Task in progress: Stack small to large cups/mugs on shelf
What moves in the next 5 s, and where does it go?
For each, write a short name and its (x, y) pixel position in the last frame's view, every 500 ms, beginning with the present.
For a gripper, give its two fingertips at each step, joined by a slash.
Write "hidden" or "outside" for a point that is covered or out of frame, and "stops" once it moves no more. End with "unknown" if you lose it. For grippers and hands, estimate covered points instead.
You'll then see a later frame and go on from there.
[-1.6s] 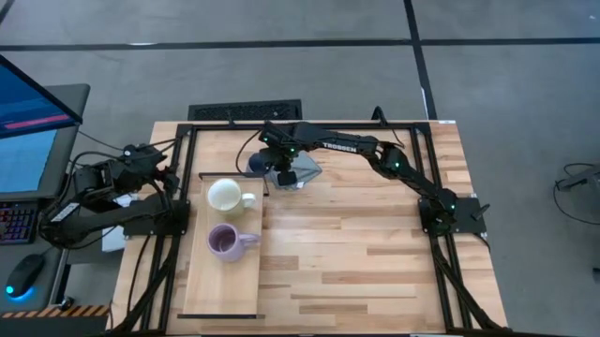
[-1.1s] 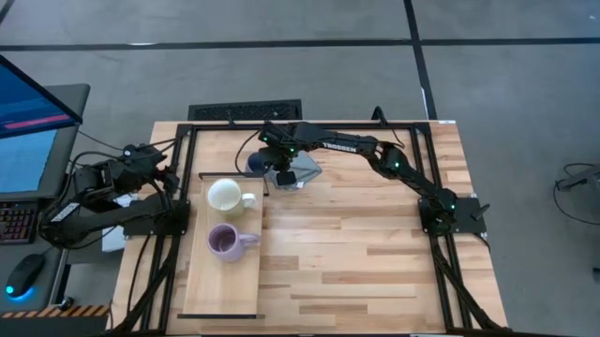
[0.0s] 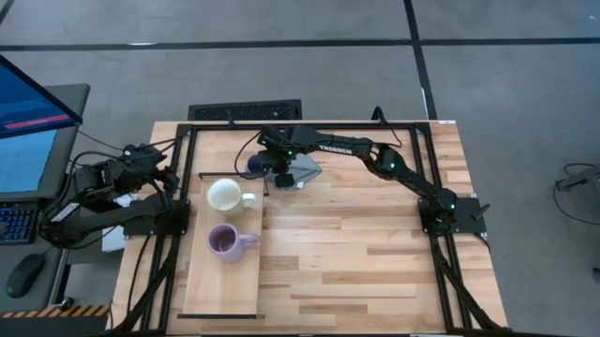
robot's right gripper: (272, 170)/(271, 167) (271, 171)/(270, 167) (271, 173)/(269, 167) (270, 174)/(268, 164) (268, 169)/(267, 161) (269, 161)/(269, 153) (264, 157)/(264, 150) (260, 156)/(260, 148) (257, 154)/(257, 146) (254, 152)/(255, 145) (262, 151)/(262, 143)

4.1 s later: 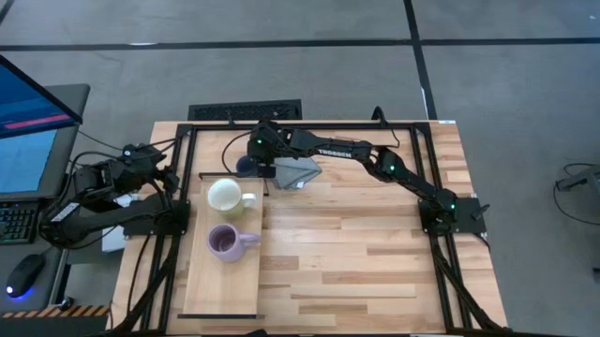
robot's left gripper: (167, 156)/(177, 163) (167, 156)/(177, 163) (167, 156)/(177, 163) (167, 157)/(177, 163) (168, 157)/(178, 164) (168, 157)/(178, 164) (168, 157)/(178, 164) (169, 155)/(179, 161) (167, 151)/(178, 158) (175, 144)/(185, 150) (182, 143)/(191, 150)
robot's right gripper: (256, 153)/(256, 146) (254, 152)/(255, 145) (263, 150)/(263, 142) (275, 138)/(277, 129) (304, 131)/(307, 122) (363, 124)/(369, 115) (388, 146)/(394, 138) (377, 157)/(382, 150) (375, 154)/(380, 148) (379, 147)/(384, 142) (379, 147)/(384, 142)

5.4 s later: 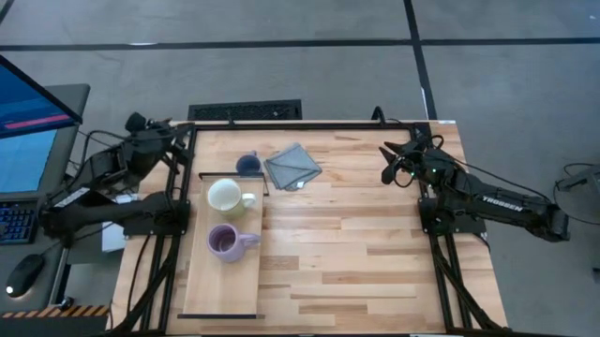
robot's left gripper: (172, 120)/(184, 129) (189, 105)/(198, 116) (208, 95)/(214, 107) (209, 75)/(217, 86) (202, 73)/(211, 83) (216, 85)/(222, 96) (230, 108)/(232, 116) (229, 129)/(232, 134) (230, 134)/(234, 138) (227, 135)/(236, 142) (233, 147)/(246, 150)
robot's right gripper: (379, 147)/(384, 142) (381, 144)/(387, 139) (385, 143)/(391, 138) (385, 142)/(391, 138) (388, 139)/(395, 135) (391, 137)/(397, 133) stops

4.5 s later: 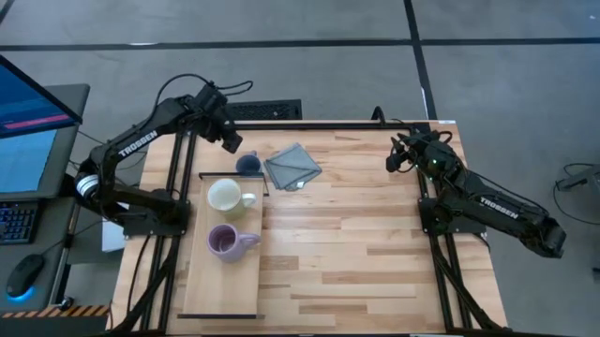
robot's left gripper: (227, 135)/(236, 142) (233, 147)/(246, 150) (229, 161)/(244, 160) (231, 168)/(246, 168) (232, 169)/(246, 169) (236, 170)/(249, 171) (236, 171)/(249, 171) (230, 171)/(243, 171) (233, 169)/(243, 168) stops

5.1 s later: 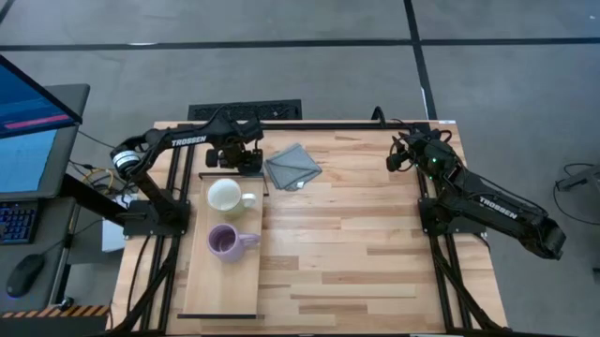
blue mug: (249, 164) (249, 161) (250, 160) (250, 160) (249, 156) (247, 142) (245, 129) (243, 134) (241, 167) (238, 198) (232, 225)
robot's left gripper: (235, 167)/(244, 167) (237, 166)/(242, 166) (240, 164)/(240, 164) (241, 165)/(242, 165) (242, 164)/(242, 164) (240, 149)/(240, 149) (236, 118)/(236, 118) (235, 119)/(235, 119) (239, 151)/(239, 151) (234, 191)/(234, 191) (229, 209)/(229, 209)

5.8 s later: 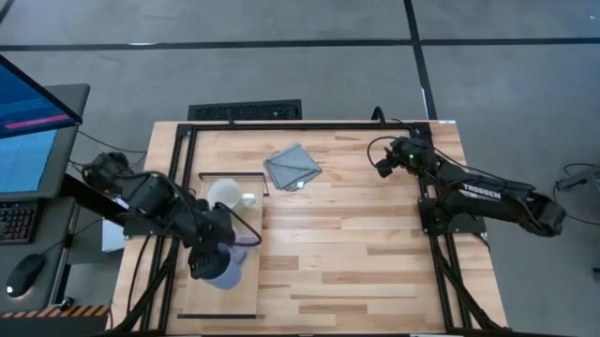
blue mug: (223, 268) (223, 283) (223, 286) stops
robot's left gripper: (216, 251)/(216, 251) (218, 267)/(218, 267) (221, 270)/(221, 270) (221, 271)/(221, 271) (226, 272)/(226, 272) (225, 273)/(225, 273) (224, 274)/(224, 274) (224, 273)/(224, 273) (224, 272)/(224, 274) (223, 272)/(223, 274) (222, 268)/(222, 281)

